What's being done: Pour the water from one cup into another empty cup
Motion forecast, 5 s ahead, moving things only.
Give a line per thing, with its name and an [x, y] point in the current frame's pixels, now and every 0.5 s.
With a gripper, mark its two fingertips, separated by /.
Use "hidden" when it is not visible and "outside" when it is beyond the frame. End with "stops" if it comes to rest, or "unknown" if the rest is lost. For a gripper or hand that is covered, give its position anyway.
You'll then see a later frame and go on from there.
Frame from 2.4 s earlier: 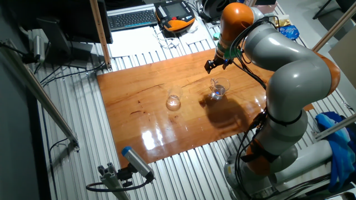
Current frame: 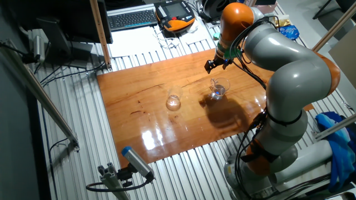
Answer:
gripper: [208, 72]/[222, 68] [208, 72]/[222, 68] [208, 72]/[222, 68] [210, 73]/[220, 69] [212, 73]/[217, 71] [215, 72]/[215, 72] [215, 72]/[215, 72] [215, 72]/[215, 72] [215, 71]/[215, 71] [216, 68]/[216, 68] [216, 68]/[216, 68]

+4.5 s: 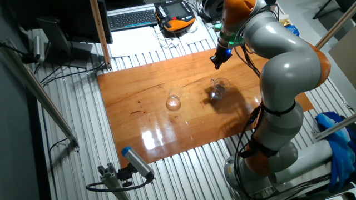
gripper: [216, 68]/[216, 68] [216, 68]/[216, 68] [216, 67]/[216, 67] [216, 68]/[216, 68] [216, 68]/[216, 68] [218, 67]/[218, 67] [219, 67]/[219, 67] [216, 67]/[217, 67] [214, 69]/[215, 69] [211, 72]/[213, 71] [210, 72]/[214, 71]

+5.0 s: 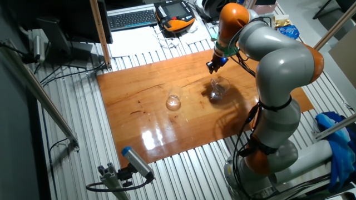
gripper: [210, 72]/[214, 71] [209, 74]/[213, 72] [209, 76]/[213, 74] [210, 77]/[214, 75] [210, 79]/[214, 77] [211, 80]/[215, 78] [211, 81]/[215, 79] stops

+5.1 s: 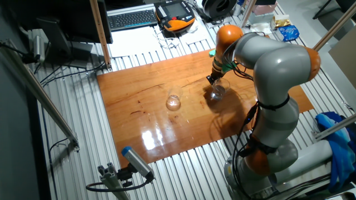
clear cup with handle: [220, 89] [220, 89] [220, 89] [220, 88] [219, 87] [218, 85] [215, 84] [212, 83] [209, 82] [205, 82] [202, 82]
gripper: [210, 83]/[214, 82] [211, 83]/[214, 82] [211, 83]/[213, 82] [211, 82]/[214, 81] [211, 80]/[214, 79] [210, 78]/[213, 77] [208, 77]/[211, 76] [205, 76]/[208, 75] [203, 75]/[206, 74] [199, 74]/[202, 74] [198, 75]/[201, 74]

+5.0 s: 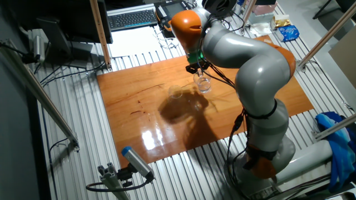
clear cup with handle: [202, 82] [200, 81] [197, 81] [196, 81] [194, 81] [193, 81] [192, 81] [191, 82] [190, 83] stops
gripper: [198, 75]/[201, 74] [196, 74]/[199, 73] [194, 74]/[197, 73] [192, 74]/[195, 73] stops

